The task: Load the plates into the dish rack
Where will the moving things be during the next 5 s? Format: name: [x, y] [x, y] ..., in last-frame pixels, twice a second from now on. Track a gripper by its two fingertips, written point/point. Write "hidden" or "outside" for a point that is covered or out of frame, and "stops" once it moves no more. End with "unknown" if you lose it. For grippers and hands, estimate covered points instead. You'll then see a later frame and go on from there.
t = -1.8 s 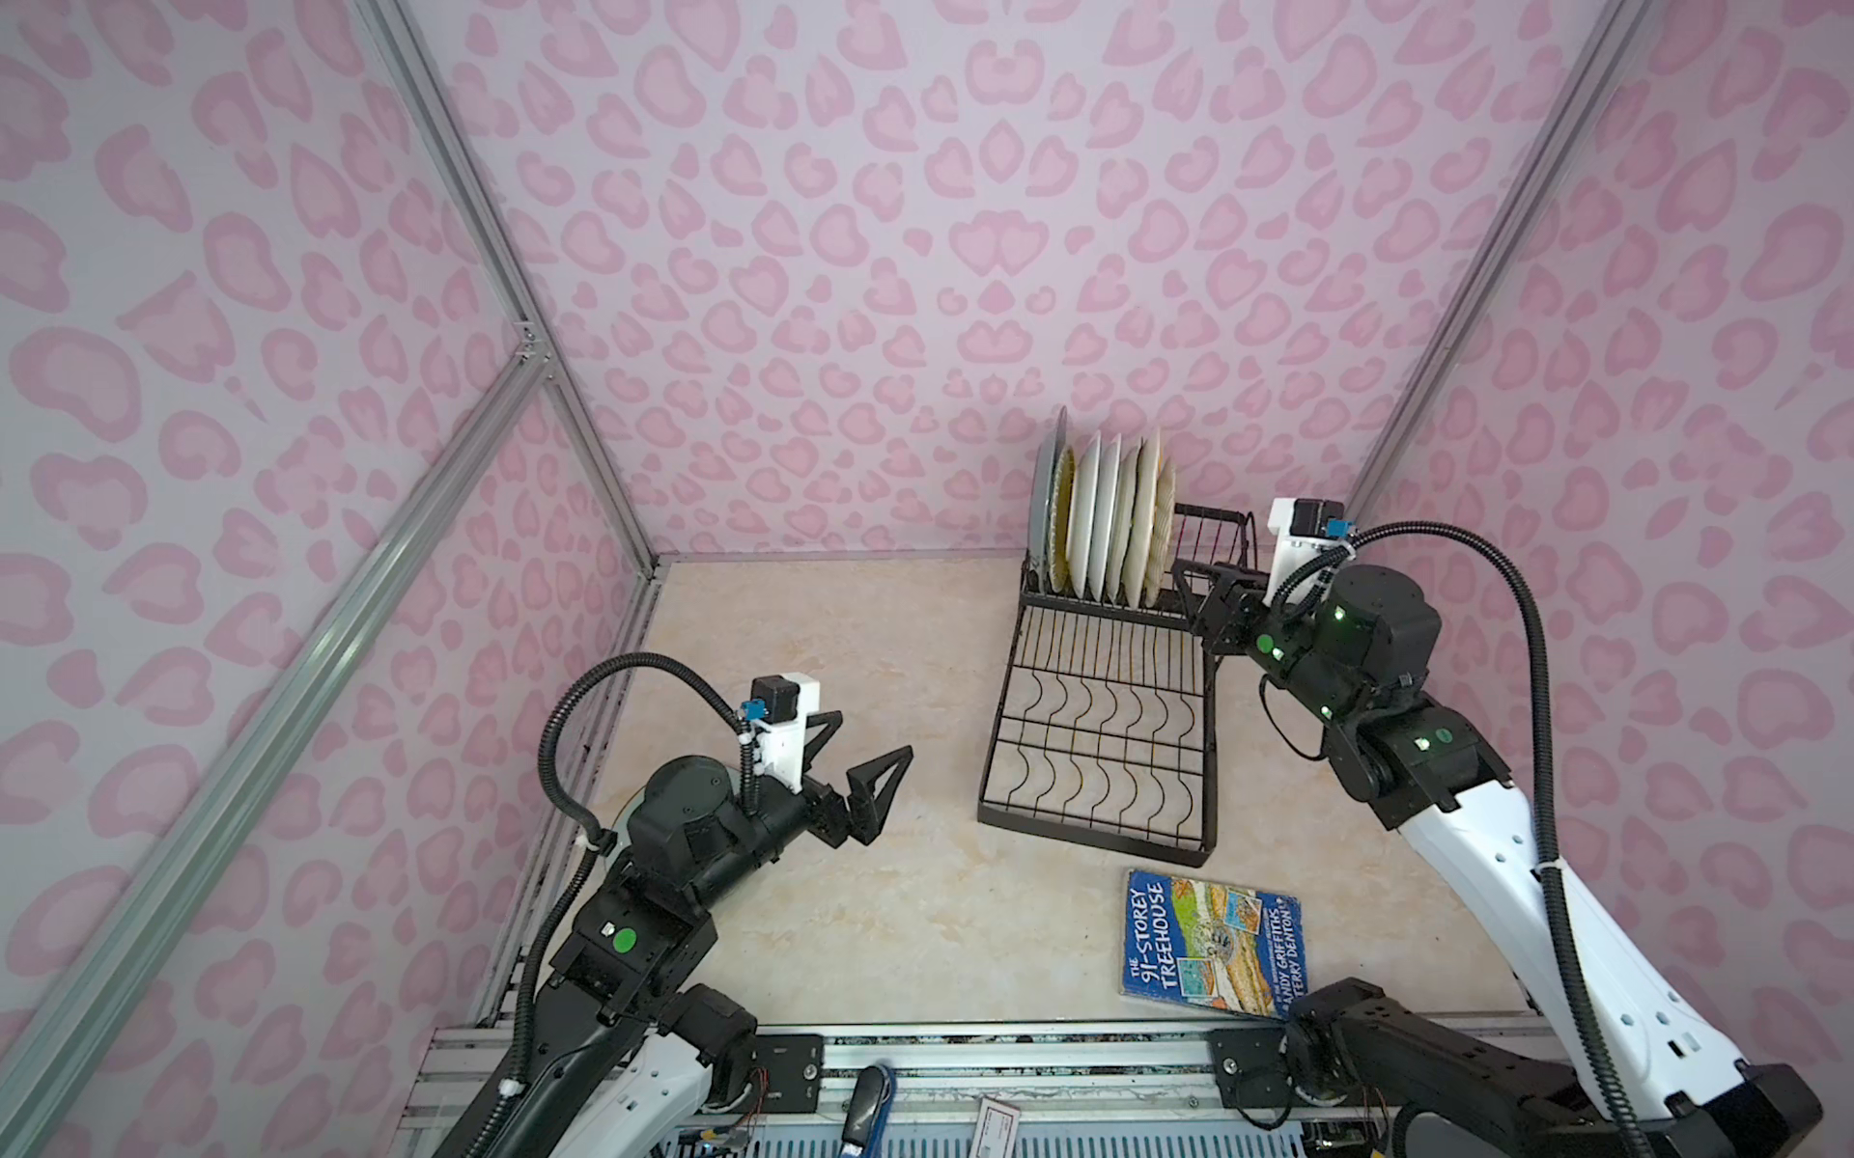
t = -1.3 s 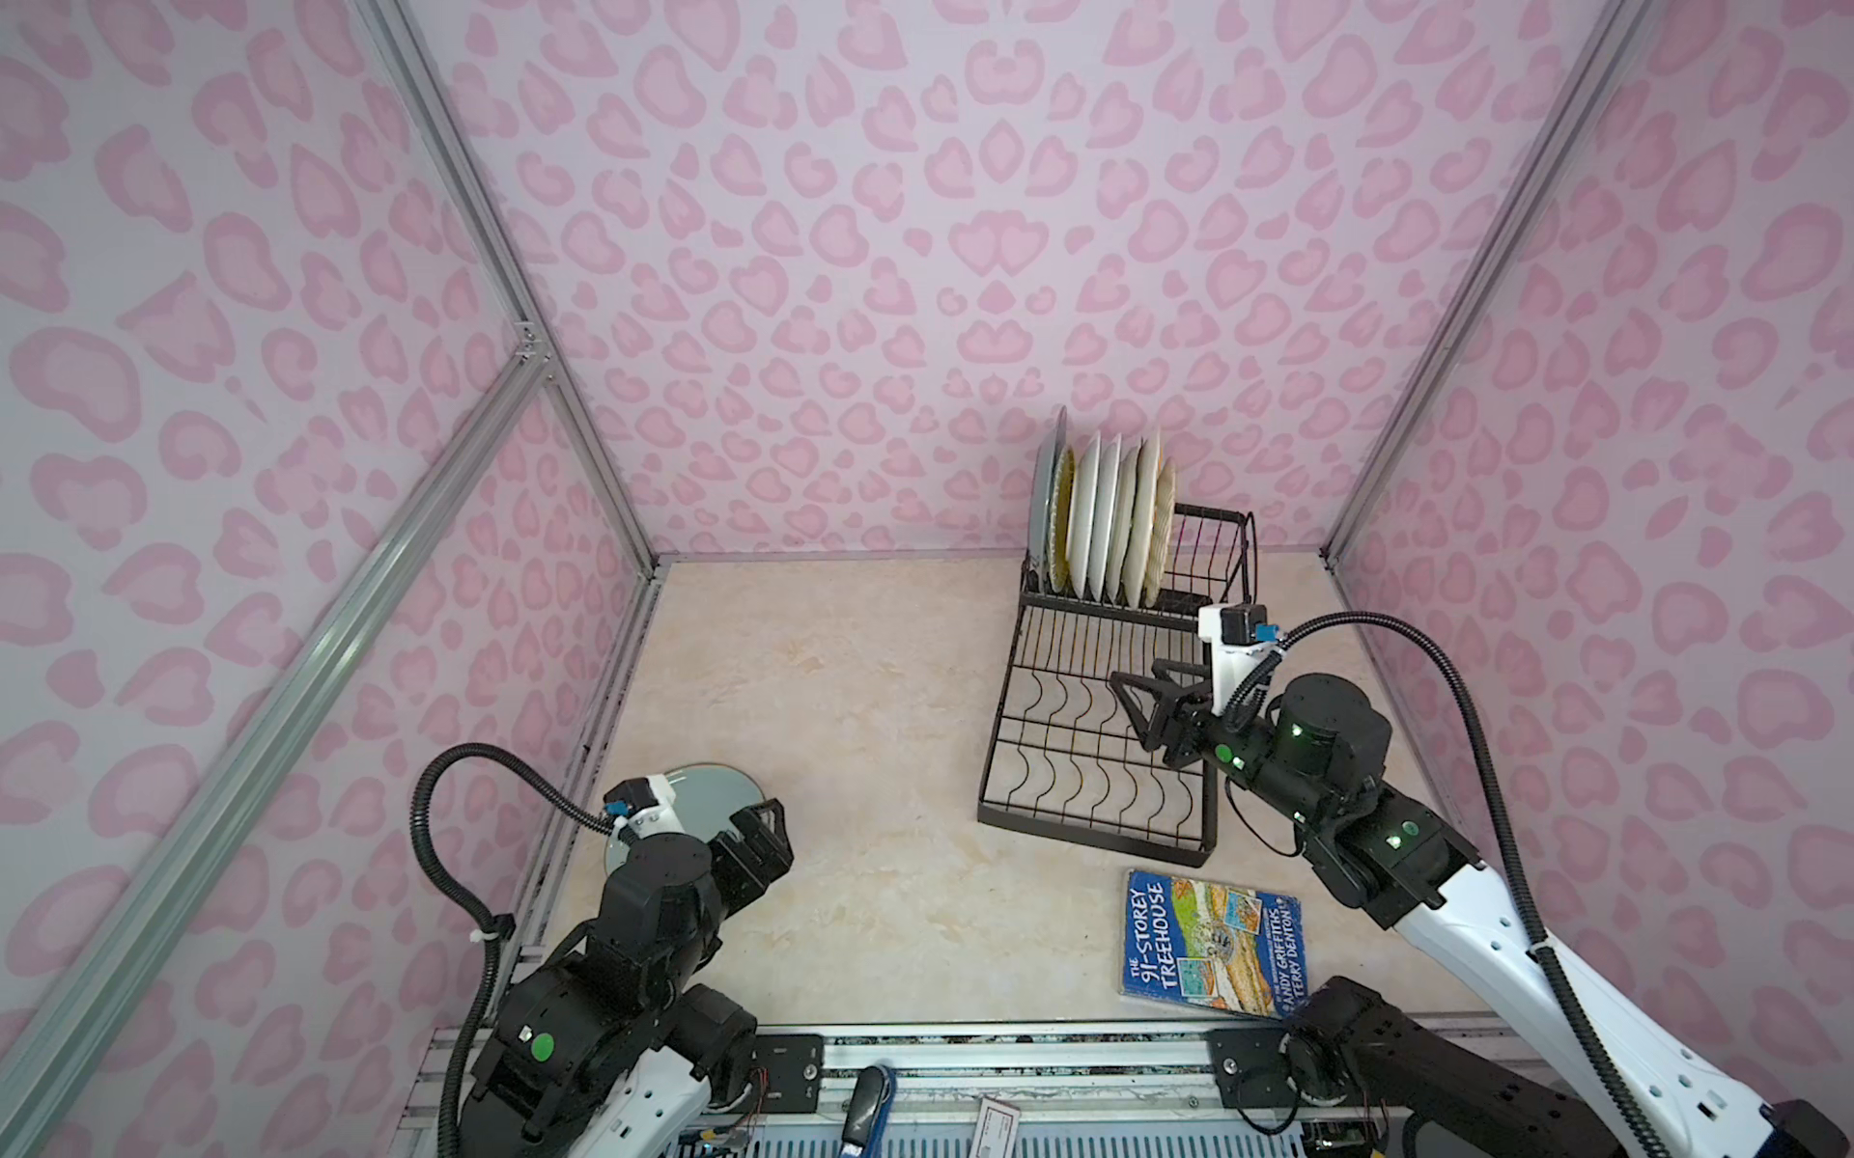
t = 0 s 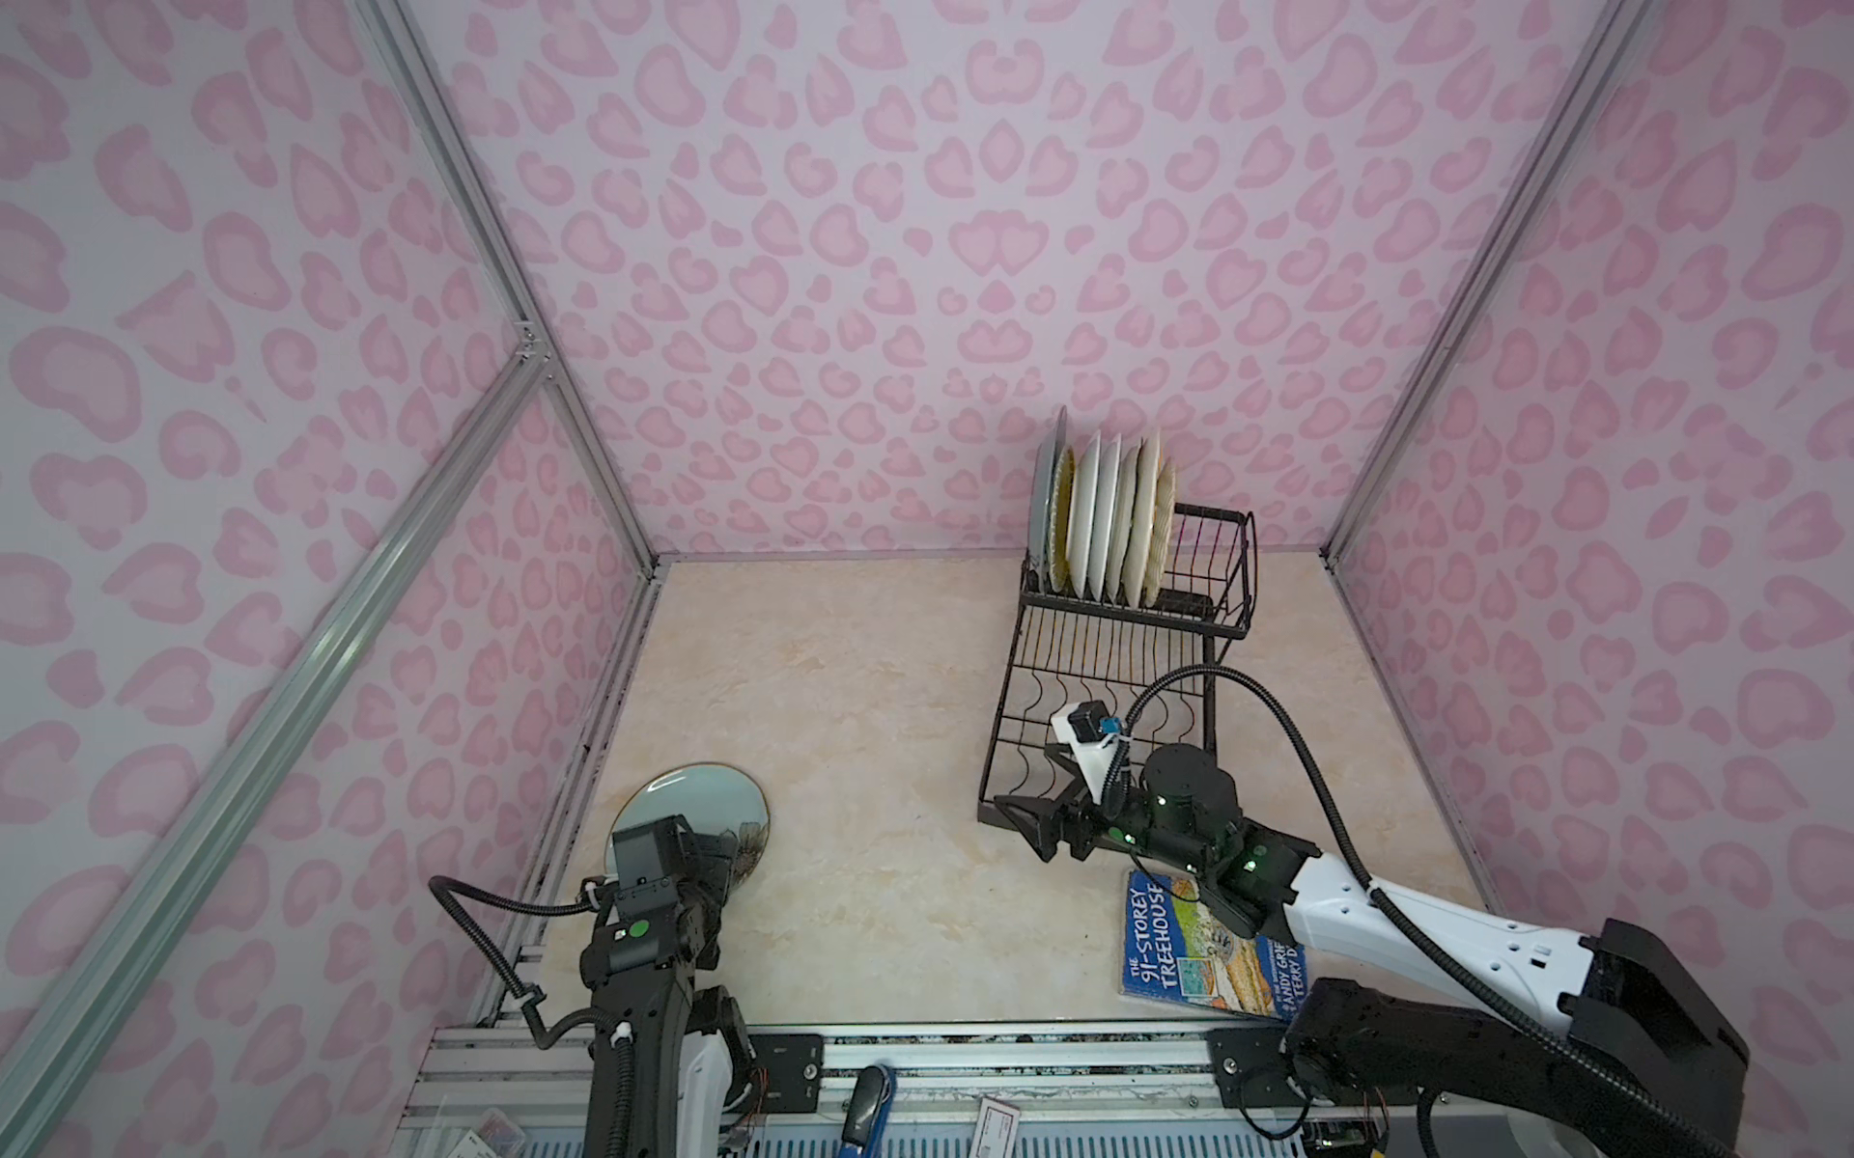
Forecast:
pale green flower plate: [690, 825] [690, 811] [693, 773] [698, 739] [695, 741] [695, 739] [696, 731] [716, 723] [759, 720] [804, 722] [837, 730]
robot's left gripper: [705, 928]/[719, 848] [699, 895]/[714, 820] [714, 833]/[733, 765] [701, 821]/[717, 754] [679, 830]/[680, 777] [680, 809]/[680, 773] [684, 786]/[683, 775] [692, 779]/[692, 774] [712, 763]/[714, 758] [769, 771]/[771, 766] [791, 775]/[794, 770]
robot's right gripper: [997, 799]/[1045, 752] [988, 806]/[1031, 757] [987, 809]/[1030, 761] [984, 811]/[1028, 764] [984, 812]/[1026, 764] [984, 814]/[1026, 767] [985, 813]/[1027, 766] [984, 814]/[1026, 767] [983, 832]/[1027, 775] [931, 856]/[971, 776] [885, 867]/[906, 789]

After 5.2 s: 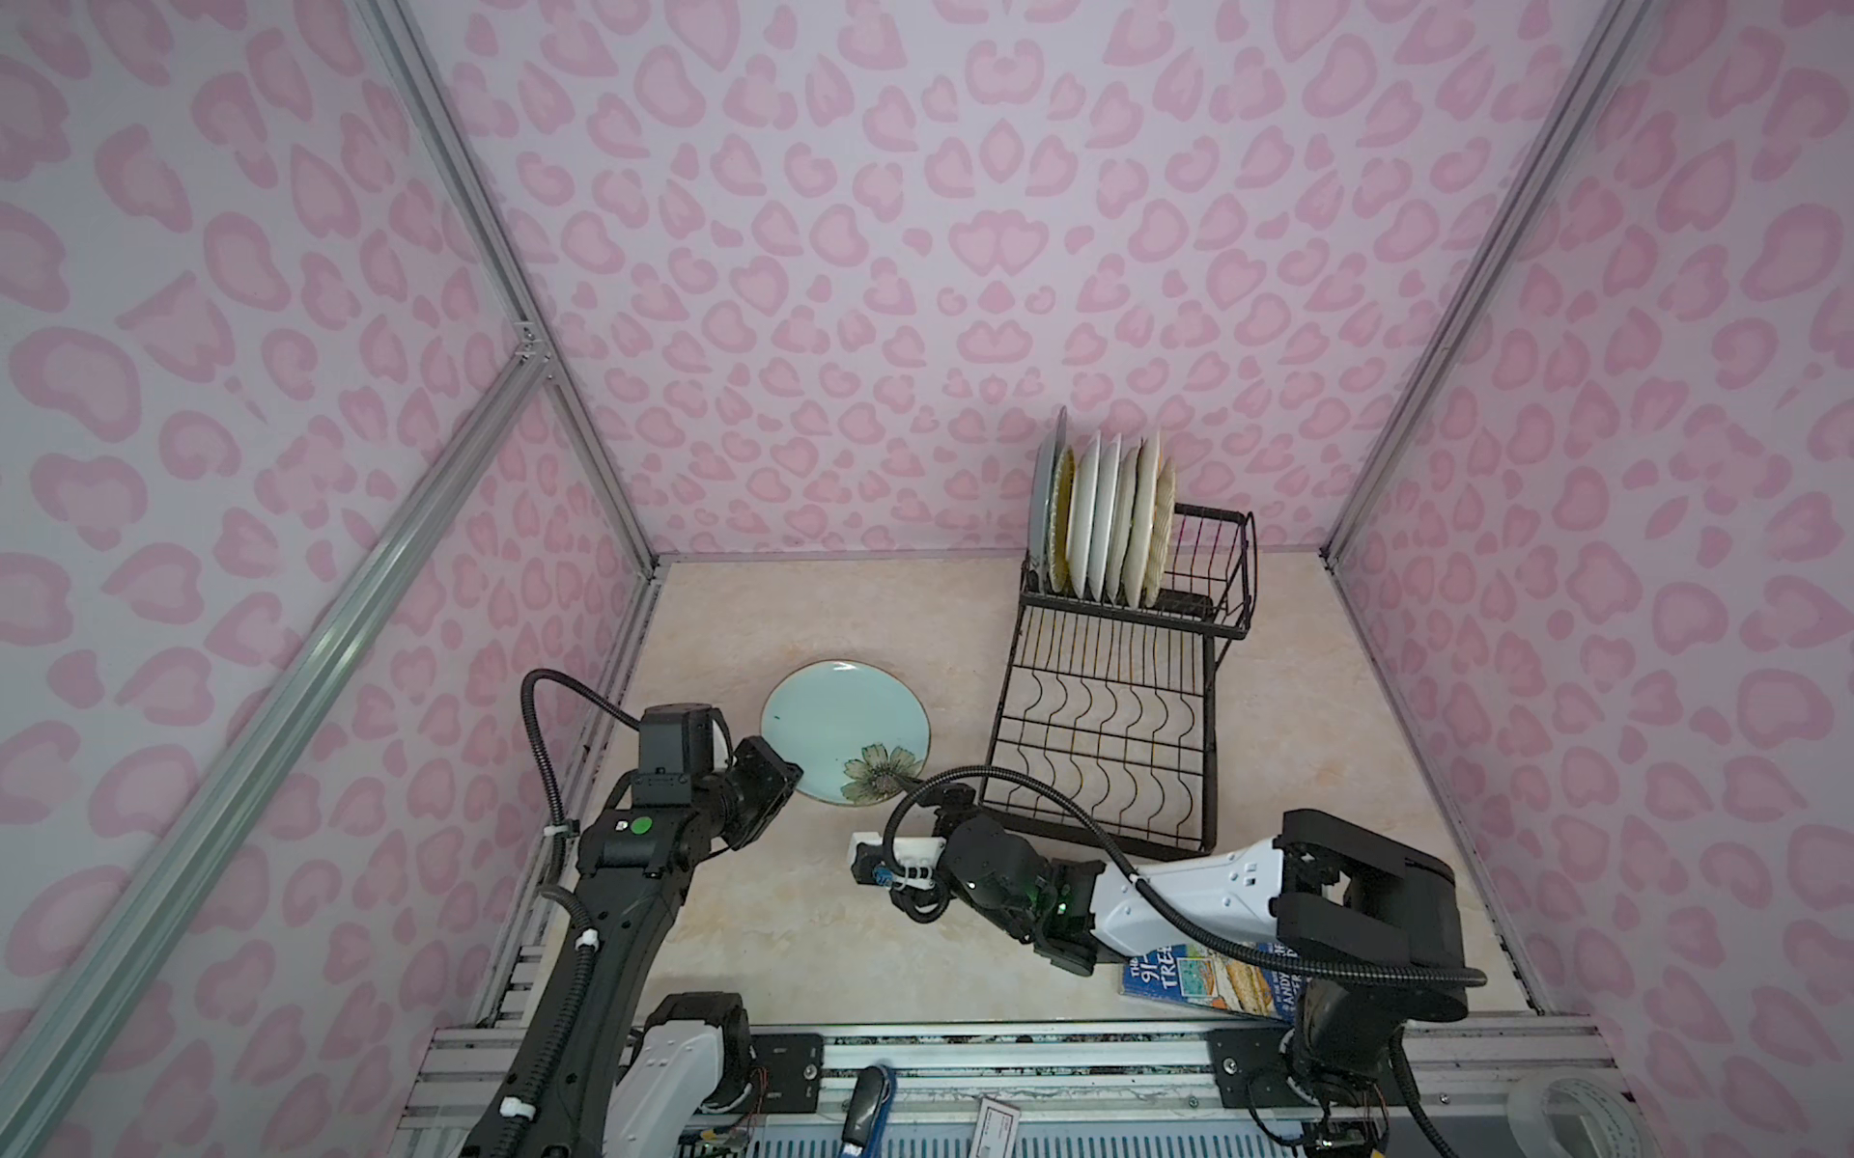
pale green flower plate: [846, 732] [849, 738] [853, 745] [872, 742] [910, 721] [983, 662] [1132, 570] [1272, 493] [1232, 500] [1207, 510] [1198, 524]
robot's left gripper: [797, 773]/[800, 769] [804, 782]/[807, 778] [804, 782]/[808, 777] [792, 781]/[828, 737] [794, 730]/[839, 692] [808, 674]/[847, 676] [903, 677]/[942, 735] [901, 692]/[949, 743] [910, 703]/[953, 758] stops
robot's right gripper: [881, 849]/[900, 779] [873, 807]/[887, 766] [873, 805]/[873, 802] [881, 800]/[882, 796] [910, 781]/[911, 777] [975, 728]/[979, 724] [1114, 612]/[1119, 609] [1271, 492]/[1276, 492] [1233, 482]/[1237, 483] [1217, 484]/[1220, 486] [1202, 495]/[1205, 496]

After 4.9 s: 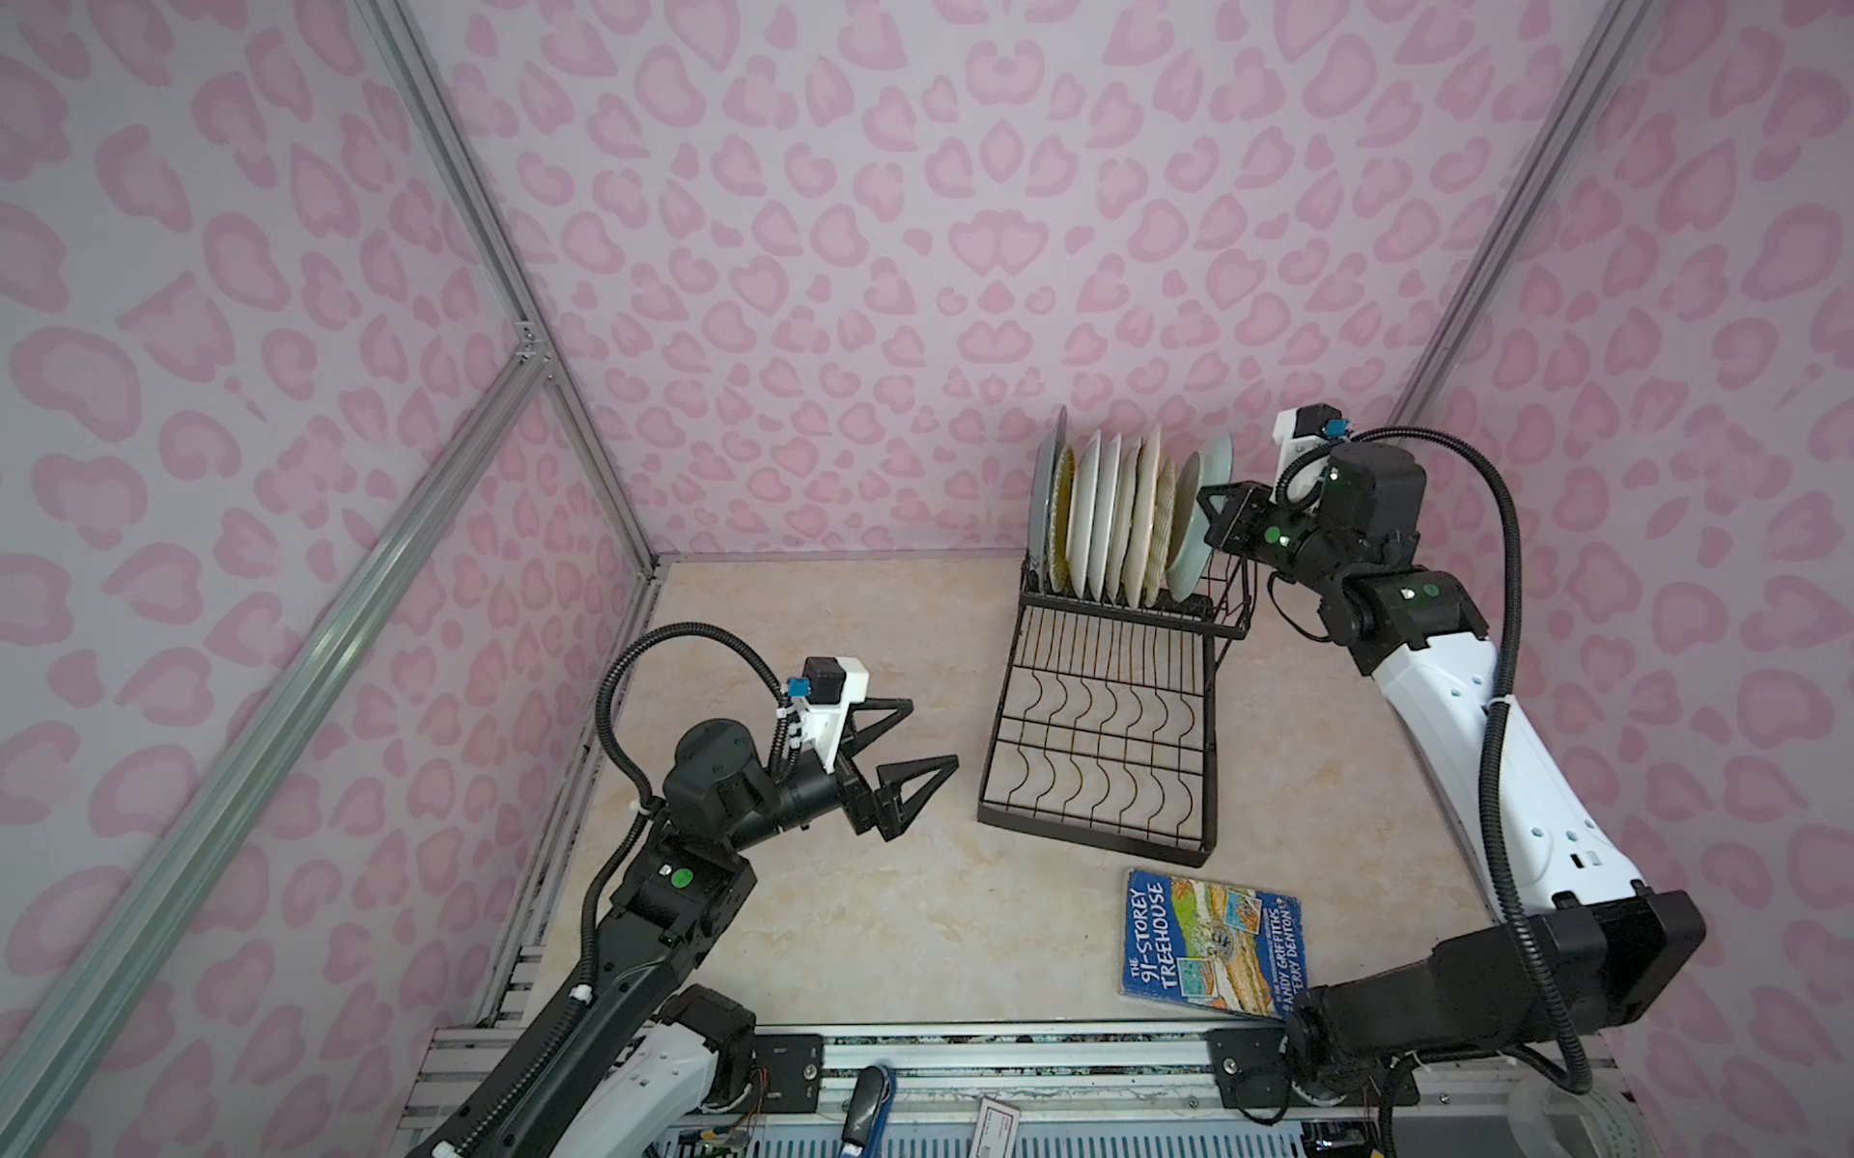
pale green flower plate: [1199, 521] [1195, 533] [1190, 533] [1186, 530] [1185, 530] [1185, 530] [1185, 530] [1185, 530] [1184, 529] [1178, 528] [1117, 525]
black wire dish rack: [1115, 683] [1115, 683] [1115, 683] [1115, 683] [1115, 683] [1115, 683] [1115, 683] [1115, 683] [1114, 683] [1109, 681] [1068, 677]
robot's left gripper: [914, 707]/[955, 761] [914, 707]/[956, 762] [914, 707]/[956, 762] [914, 707]/[956, 762] [908, 703]/[953, 755] [901, 695]/[953, 725] [907, 717]/[968, 733] [953, 729]/[1000, 731] [975, 734]/[1006, 735] [987, 734]/[992, 734] [956, 747]/[960, 746]
robot's right gripper: [1204, 492]/[1207, 493] [1200, 505]/[1204, 506] [1195, 507]/[1203, 509] [1187, 494]/[1200, 497] [1202, 477]/[1227, 484] [1275, 588]/[1320, 602] [1227, 728]/[1284, 749] [1198, 753]/[1245, 770] [1199, 754]/[1225, 763] [1198, 753]/[1208, 756] [1169, 740]/[1171, 740]

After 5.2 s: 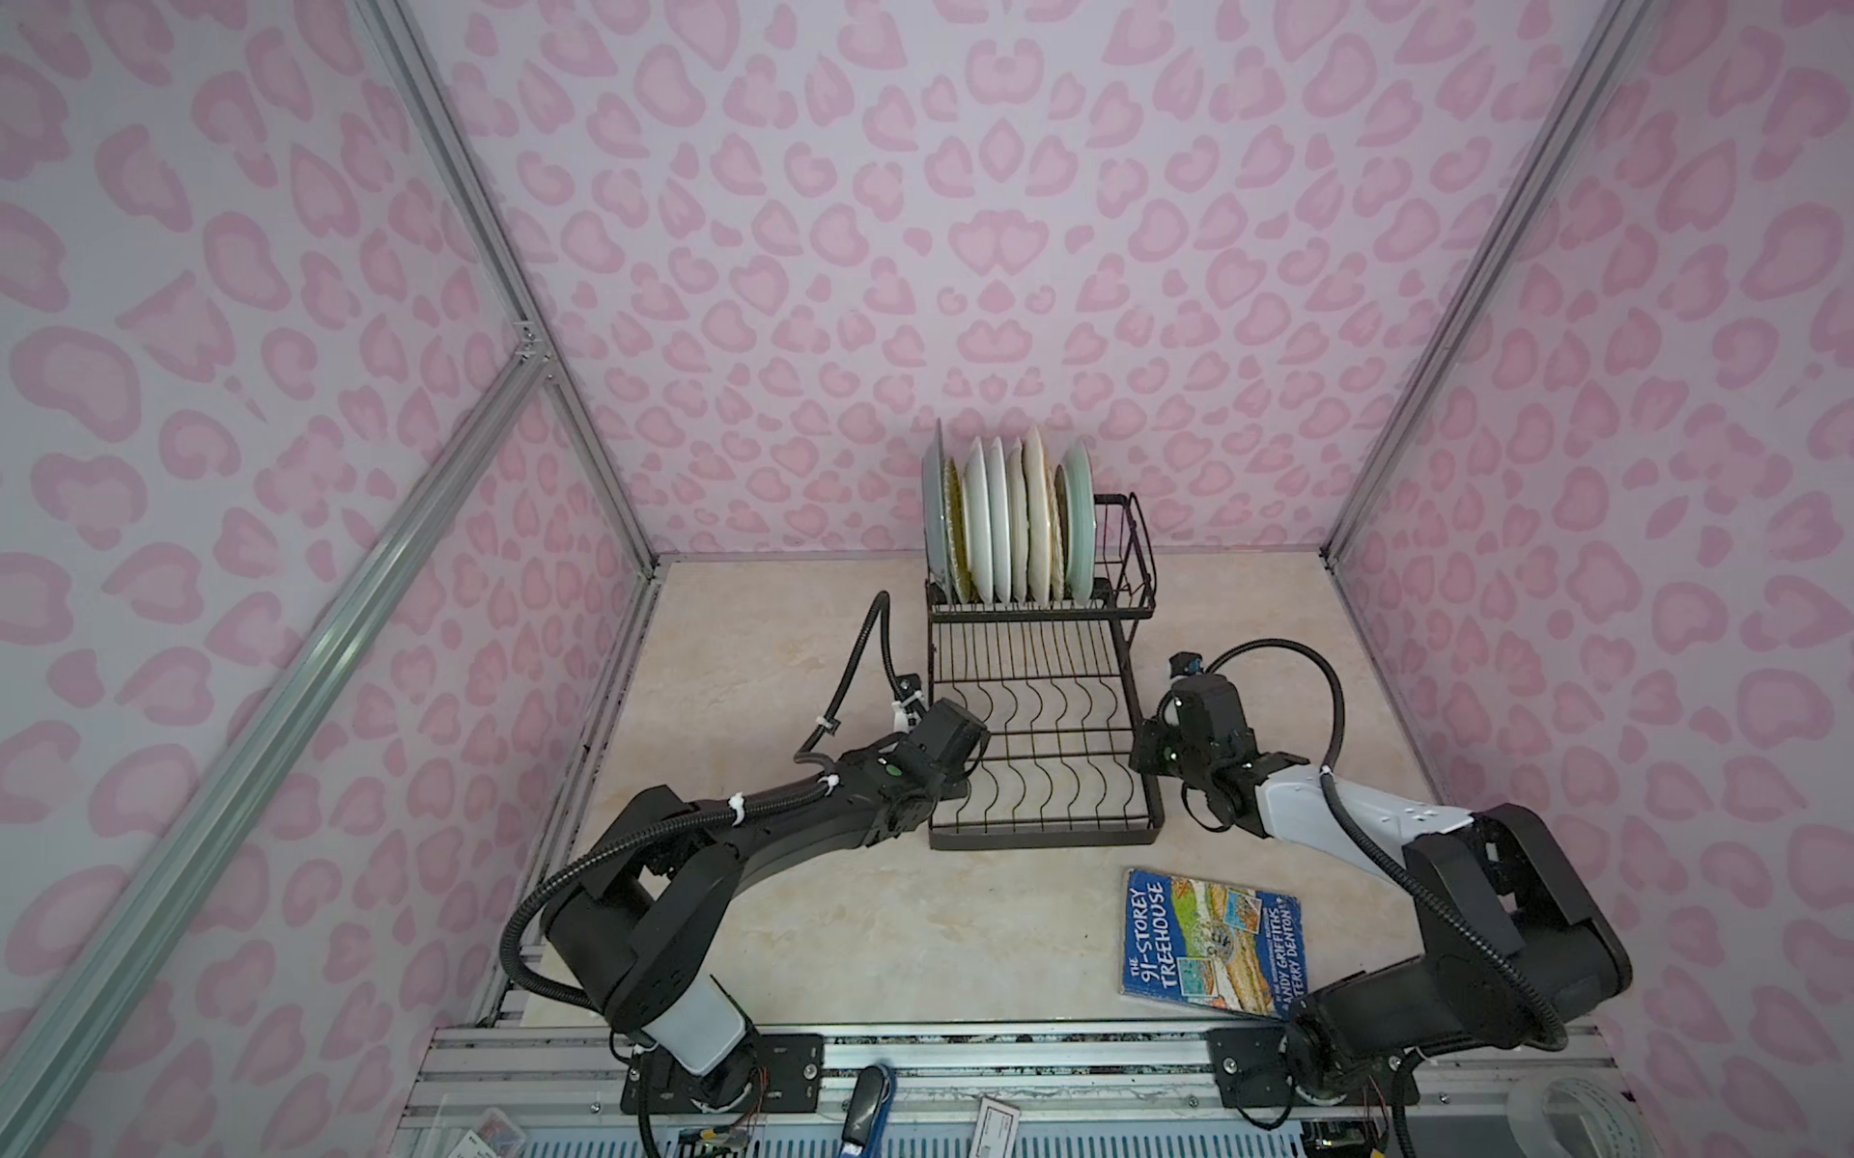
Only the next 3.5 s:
robot's left gripper: [928, 761]/[931, 760] [900, 775]/[917, 772] [862, 748]/[937, 733] [673, 778]/[753, 739] [647, 798]/[721, 758] [658, 758]/[732, 726] [684, 714]/[757, 694] [688, 717]/[760, 698]
robot's right gripper: [1137, 733]/[1140, 733] [1109, 727]/[1124, 730] [1133, 675]/[1165, 681] [1261, 677]/[1334, 705] [1249, 731]/[1324, 750] [1229, 722]/[1303, 732] [1212, 697]/[1284, 699] [1208, 701]/[1283, 701]

